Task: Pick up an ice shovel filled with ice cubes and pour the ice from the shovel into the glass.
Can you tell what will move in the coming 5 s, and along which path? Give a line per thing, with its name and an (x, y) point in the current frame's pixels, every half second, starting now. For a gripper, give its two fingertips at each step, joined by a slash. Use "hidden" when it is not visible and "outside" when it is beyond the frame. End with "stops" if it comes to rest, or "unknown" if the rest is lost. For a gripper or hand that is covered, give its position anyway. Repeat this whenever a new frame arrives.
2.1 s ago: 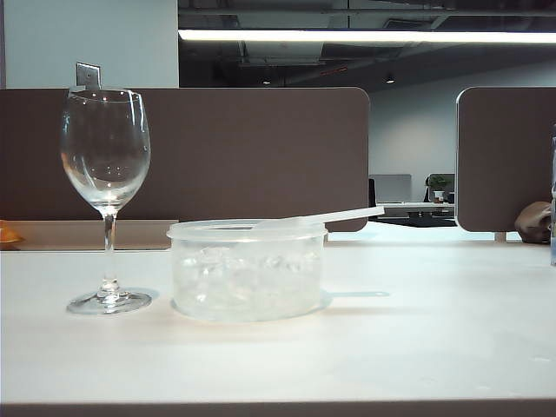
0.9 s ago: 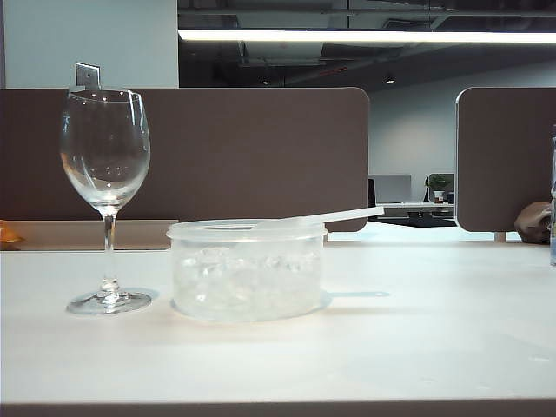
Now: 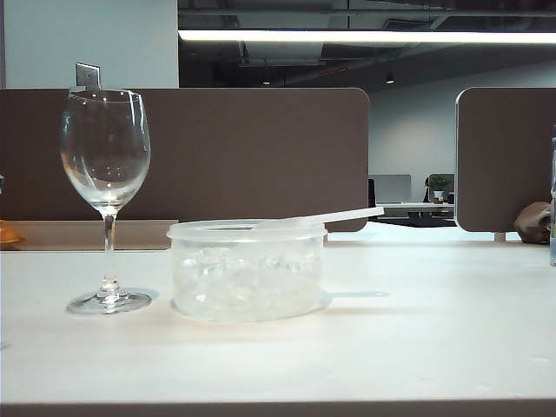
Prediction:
robot's right gripper: outside (554, 55)/outside (489, 140)/(490, 142) (511, 142)/(513, 153) (491, 143)/(492, 151) (460, 159)/(468, 182) (384, 174)/(406, 231) (351, 183)/(369, 238) (353, 193)/(369, 240) (352, 208)/(360, 232) (352, 214)/(354, 218)

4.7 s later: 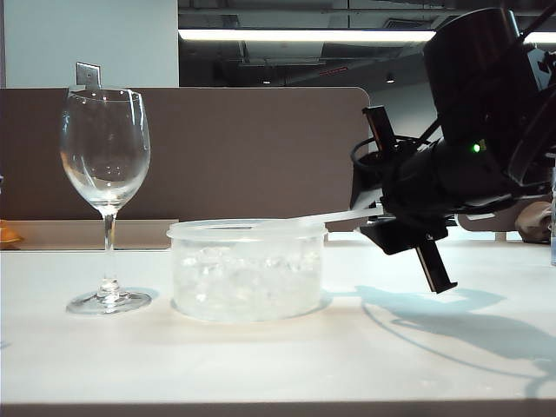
translucent plastic ice shovel: (294, 234) (293, 235) (286, 235) (269, 234) (256, 213) (256, 186) (260, 158) (254, 111) (228, 60) (202, 40) (194, 42)
round plastic ice tub: (247, 269) (247, 269) (246, 269) (237, 270) (232, 271) stops
clear ice cubes: (252, 248) (251, 249) (242, 251) (223, 247) (210, 222) (216, 189) (225, 156) (226, 110) (210, 61) (186, 46) (175, 51)
robot's right gripper: (353, 211)/(359, 228) (352, 215)/(353, 219) (344, 215)/(345, 219) (322, 218)/(323, 222) (319, 202)/(319, 206) (326, 178)/(325, 182) (339, 170)/(338, 173) (333, 117)/(332, 120) (304, 66)/(304, 70) (270, 38)/(270, 42) (257, 43)/(258, 47)

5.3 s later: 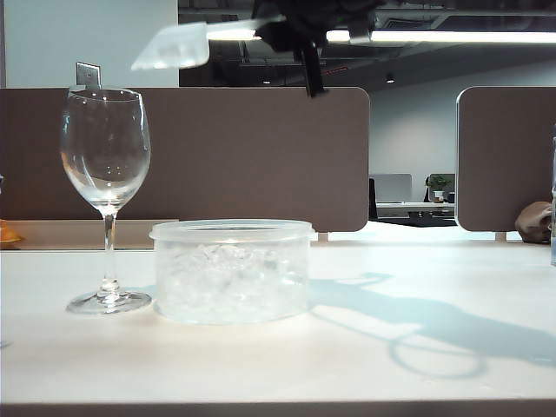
translucent plastic ice shovel: (192, 42) (187, 35) (187, 38) (187, 28) (186, 22) (192, 38) (212, 57) (251, 146) (259, 212) (246, 235) (246, 240)
clear ice cubes: (171, 53) (153, 50) (152, 55) (149, 46) (130, 82) (104, 174) (106, 184) stops
robot's right gripper: (255, 29)/(255, 33) (245, 16)/(246, 20) (244, 19)/(245, 23) (243, 24)/(244, 28) (239, 4)/(240, 8) (234, 7)/(235, 11) (251, 30)/(252, 33) (281, 113)/(284, 115) (294, 180)/(296, 183) (275, 191)/(303, 233) (339, 133)/(369, 155)

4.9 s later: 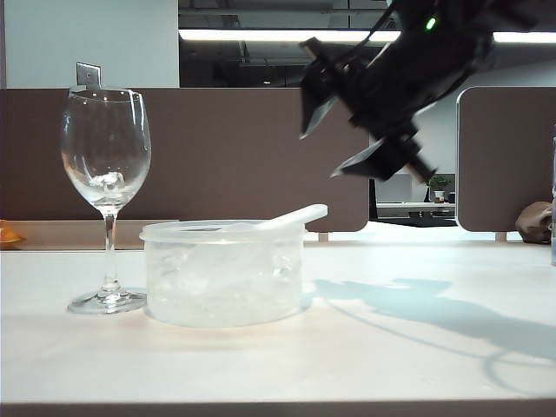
robot's right gripper: (306, 139)/(335, 174) (391, 113)/(392, 114) (489, 76)/(490, 76) (525, 121)/(527, 121) outside outside outside outside outside outside outside

